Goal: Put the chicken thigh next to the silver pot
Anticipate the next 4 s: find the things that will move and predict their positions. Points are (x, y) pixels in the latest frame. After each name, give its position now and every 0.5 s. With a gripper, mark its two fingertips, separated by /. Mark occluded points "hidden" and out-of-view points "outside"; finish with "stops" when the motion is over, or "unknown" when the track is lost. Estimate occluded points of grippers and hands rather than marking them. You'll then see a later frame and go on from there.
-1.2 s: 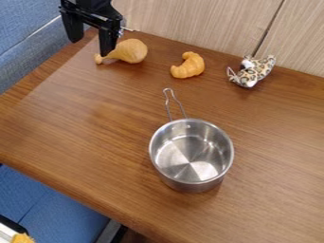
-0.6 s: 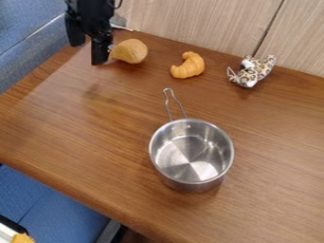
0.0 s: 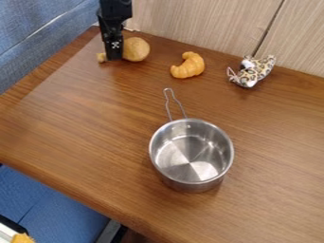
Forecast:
toy chicken drumstick: (128, 50) (133, 48) (139, 48) (143, 42) (141, 30) (137, 42) (143, 93) (145, 120) (142, 124)
black robot gripper: (108, 47)/(114, 59) (115, 51)/(120, 61) (119, 53)/(124, 61) (121, 49)/(127, 57) (114, 42)/(123, 48) (104, 56)/(118, 67) (111, 109)/(128, 120) (116, 139)/(136, 149) (113, 141)/(142, 155)

